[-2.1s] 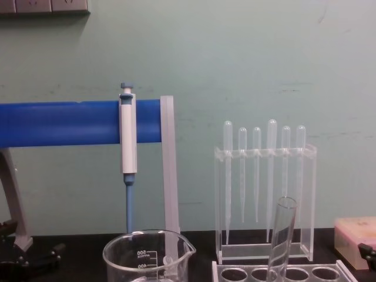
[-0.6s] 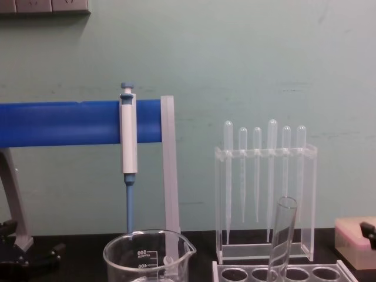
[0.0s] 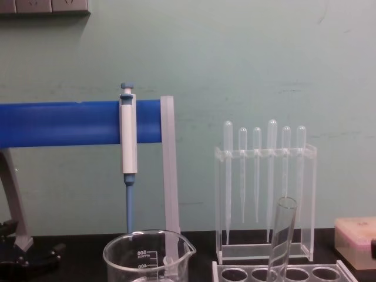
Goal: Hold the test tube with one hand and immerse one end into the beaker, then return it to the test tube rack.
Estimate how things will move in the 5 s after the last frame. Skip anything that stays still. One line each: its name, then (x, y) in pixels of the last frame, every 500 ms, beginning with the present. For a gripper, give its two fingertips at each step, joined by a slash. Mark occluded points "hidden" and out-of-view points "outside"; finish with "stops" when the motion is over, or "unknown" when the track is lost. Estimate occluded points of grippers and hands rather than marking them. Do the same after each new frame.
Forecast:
glass test tube: (278, 261) (278, 261) (278, 261) (278, 261) (278, 261) (280, 261) (282, 256) (282, 232) (273, 191) (253, 152) (194, 132)
robot's right gripper: (375, 248)/outside (332, 280)/(342, 228) (287, 280)/(298, 228) (269, 271)/(282, 221) (270, 265)/(281, 224) (274, 252)/(279, 234) (276, 249)/(279, 237) (278, 214)/(282, 205) (277, 166)/(281, 160) (249, 122)/(254, 117) (182, 100)/(188, 96)

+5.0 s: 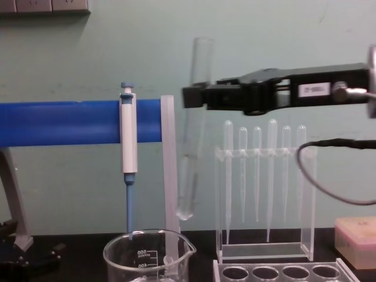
glass test tube: (194, 129) (180, 169) (166, 209) (160, 227) (159, 233) (159, 238) stops
robot's right gripper: (189, 99)/(195, 95) (152, 138)/(159, 133) (149, 192)/(156, 185) (153, 213)/(159, 206) (151, 219)/(157, 211) stops

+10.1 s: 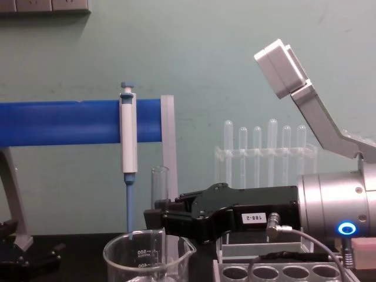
glass test tube: (159, 240) (159, 240) (159, 240) (159, 240) (159, 240) (159, 238) (161, 229) (174, 198) (186, 167) (213, 151) (248, 156)
robot's right gripper: (151, 218)/(157, 211) (151, 218)/(157, 211) (151, 218)/(157, 210) (151, 218)/(157, 210) (151, 218)/(157, 211) (151, 218)/(157, 211) (151, 207)/(157, 200) (154, 166)/(160, 161) (173, 133)/(179, 128) (210, 121)/(216, 117) (244, 122)/(252, 119)

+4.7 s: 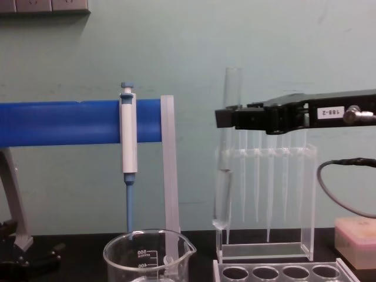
glass test tube: (227, 149) (261, 162) (272, 175) (282, 189) (289, 201) (285, 205) (283, 211) (282, 222) (282, 232) (283, 241) (283, 248)
robot's right gripper: (222, 119)/(229, 116) (256, 131)/(264, 128) (272, 139)/(280, 136) (277, 156)/(283, 151) (286, 175)/(292, 169) (280, 177)/(287, 171) (278, 185)/(284, 179) (275, 199)/(281, 192) (276, 212)/(282, 205) (277, 223)/(283, 216) (278, 230)/(284, 222)

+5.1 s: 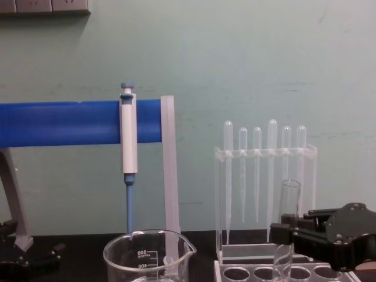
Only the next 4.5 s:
glass test tube: (283, 249) (282, 253) (282, 255) (283, 261) stops
robot's right gripper: (277, 233)/(283, 225) (276, 237)/(282, 229) (272, 239)/(282, 226) (265, 248)/(287, 219) (267, 184)/(296, 155) (297, 152)/(336, 140) (316, 190)/(366, 182) (312, 203)/(362, 194) stops

